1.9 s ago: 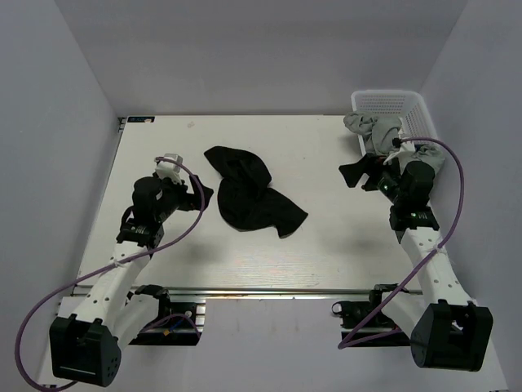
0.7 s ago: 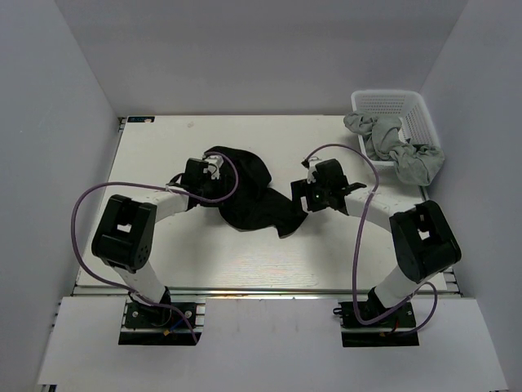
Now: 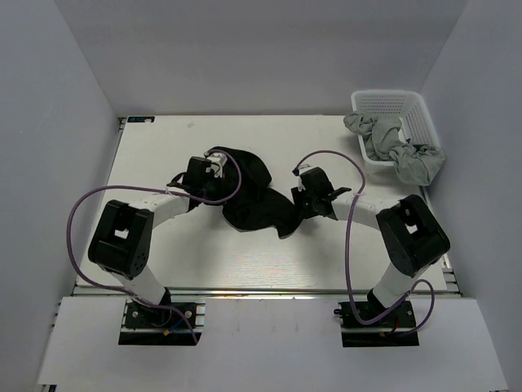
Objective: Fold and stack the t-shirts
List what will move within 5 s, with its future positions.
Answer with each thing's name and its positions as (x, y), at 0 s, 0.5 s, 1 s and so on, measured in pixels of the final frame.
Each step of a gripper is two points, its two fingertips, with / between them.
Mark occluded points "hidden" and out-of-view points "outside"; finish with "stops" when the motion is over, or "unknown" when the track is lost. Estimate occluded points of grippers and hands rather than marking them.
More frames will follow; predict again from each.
black t-shirt: (252, 193) (255, 190) (236, 168) (240, 164) (247, 179) (245, 187) (244, 186) (247, 185) (243, 182) (238, 175) (244, 173)
robot's left gripper: (229, 200)/(229, 200) (227, 173)/(227, 173) (204, 129)/(204, 129) (186, 123)/(186, 123) (182, 124)/(182, 124) (223, 143)/(244, 147) (218, 153)/(240, 157) (229, 211)/(247, 212) (225, 206)/(244, 205) (206, 188)/(227, 185) (217, 169)/(236, 168)
robot's right gripper: (296, 214)/(303, 212) (302, 188)/(302, 188) (322, 133)/(322, 133) (357, 104)/(357, 104) (392, 114)/(392, 114) (313, 146)/(318, 145) (303, 150)/(327, 145) (283, 160)/(304, 152) (277, 161)/(297, 157) (281, 179)/(299, 177) (283, 206)/(302, 204)

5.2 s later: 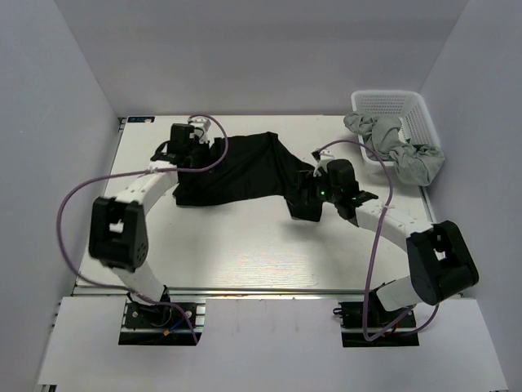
black t-shirt: (247, 173) (247, 173) (247, 173) (247, 173) (247, 174) (246, 177) (248, 171) (249, 166) (252, 195) (249, 189) (249, 183)
robot's left gripper: (206, 166)/(227, 166) (173, 183)/(195, 178) (186, 179)/(203, 176) (197, 177)/(197, 177) (191, 152)/(191, 152) (159, 116)/(159, 116) (82, 99)/(82, 99) (69, 115)/(69, 115) (146, 155)/(146, 155) (163, 153)/(163, 153) (158, 140)/(181, 135)
robot's right gripper: (285, 196)/(305, 192) (297, 196)/(319, 194) (302, 202)/(324, 201) (304, 206)/(317, 205) (315, 194)/(315, 194) (355, 140)/(355, 140) (438, 117)/(438, 117) (459, 120)/(459, 120) (367, 146)/(367, 146) (352, 138)/(352, 138) (332, 130)/(349, 129)

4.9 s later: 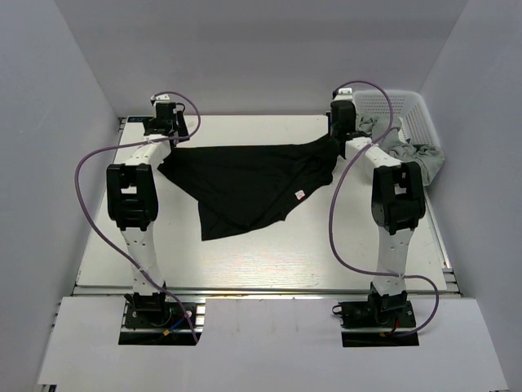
black t-shirt: (249, 183) (249, 183) (251, 183) (240, 194) (236, 198) stops
robot's left gripper: (158, 141)/(179, 136) (181, 152)/(203, 148) (190, 186)/(211, 181) (175, 179)/(196, 171) (183, 189)/(205, 181) (197, 236)/(218, 229) (201, 239)/(217, 234) (204, 235)/(209, 233) (211, 223)/(211, 223) (215, 214)/(215, 214) (216, 212)/(216, 212)
robot's right gripper: (339, 129)/(342, 129) (317, 139)/(340, 136) (293, 181)/(312, 181) (274, 213)/(293, 211) (291, 198)/(314, 197) (312, 201)/(337, 203) (316, 201)/(340, 204) (316, 201)/(340, 204) (326, 202)/(351, 207) (338, 199)/(362, 205) (341, 199)/(356, 202)

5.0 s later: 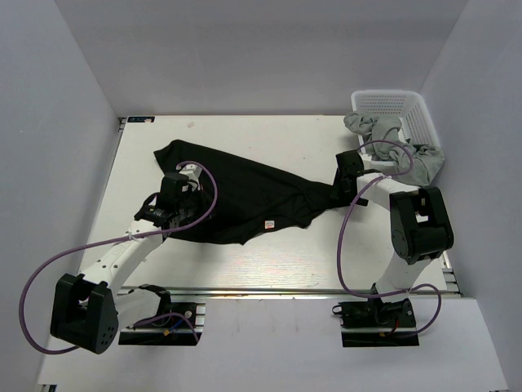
black t-shirt: (236, 198) (236, 198) (244, 198) (268, 170) (275, 184) (283, 207) (266, 224) (260, 223) (256, 210) (254, 215) (253, 223)
robot's left gripper: (216, 212)/(216, 212) (215, 212)/(215, 212) (205, 173)/(205, 173) (151, 123)/(151, 123) (96, 119)/(96, 119) (63, 141)/(63, 141) (126, 119)/(126, 119) (176, 156)/(176, 156) (181, 139)/(181, 139) (179, 152)/(179, 152) (172, 167)/(172, 167)
robot's right gripper: (340, 198)/(359, 202) (344, 200)/(344, 200) (340, 167)/(340, 167) (371, 112)/(371, 112) (440, 81)/(440, 81) outside (405, 101)/(405, 101) (335, 149)/(335, 149) (321, 129)/(321, 129) (326, 150)/(326, 150) (324, 187)/(324, 187)

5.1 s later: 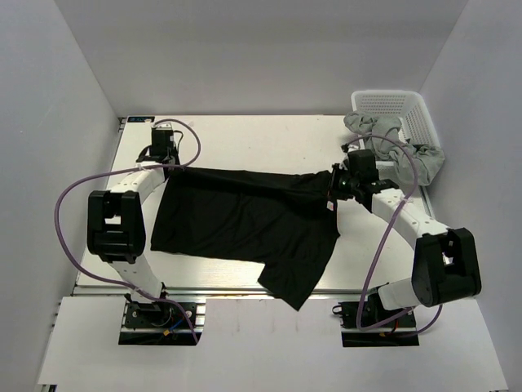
black t-shirt: (253, 224) (253, 224) (253, 223) (255, 221) (256, 207) (257, 201) stops
robot's left gripper: (172, 170)/(172, 170) (159, 195)/(182, 189) (180, 156)/(202, 149) (181, 178)/(202, 170) (180, 166)/(199, 156) (171, 161)/(192, 151) (157, 245)/(177, 229) (151, 239)/(167, 223) (167, 225)/(167, 225) (163, 228)/(163, 228) (162, 227)/(162, 227)
robot's right gripper: (323, 192)/(323, 192) (306, 216)/(327, 220) (299, 181)/(320, 183) (299, 180)/(319, 186) (301, 160)/(320, 165) (300, 154)/(321, 152) (298, 219)/(319, 213) (298, 223)/(319, 217) (296, 244)/(317, 237) (292, 273)/(312, 263) (303, 267)/(305, 266)

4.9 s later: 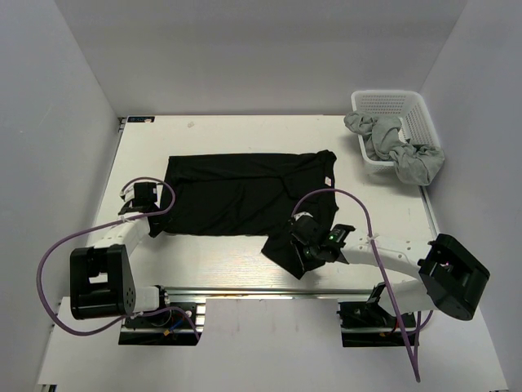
black t-shirt: (257, 203) (257, 203) (257, 203) (256, 203) (254, 200) (249, 191) (251, 186) (252, 182) (250, 177) stops
robot's left gripper: (162, 228)/(162, 228) (163, 225)/(163, 225) (164, 225)/(164, 225) (165, 225)/(165, 225) (168, 213)/(168, 213) (167, 195)/(167, 195) (166, 182)/(166, 182) (168, 173)/(168, 173) (165, 166)/(165, 166) (155, 169)/(172, 154) (167, 168)/(185, 153)
robot's right gripper: (301, 268)/(306, 266) (303, 267)/(309, 264) (289, 274)/(301, 263) (295, 267)/(295, 267) (293, 247)/(293, 247) (296, 201)/(296, 201) (307, 177)/(307, 177) (308, 161)/(308, 161) (313, 157)/(313, 157) (292, 152)/(311, 145) (287, 171)/(306, 166)

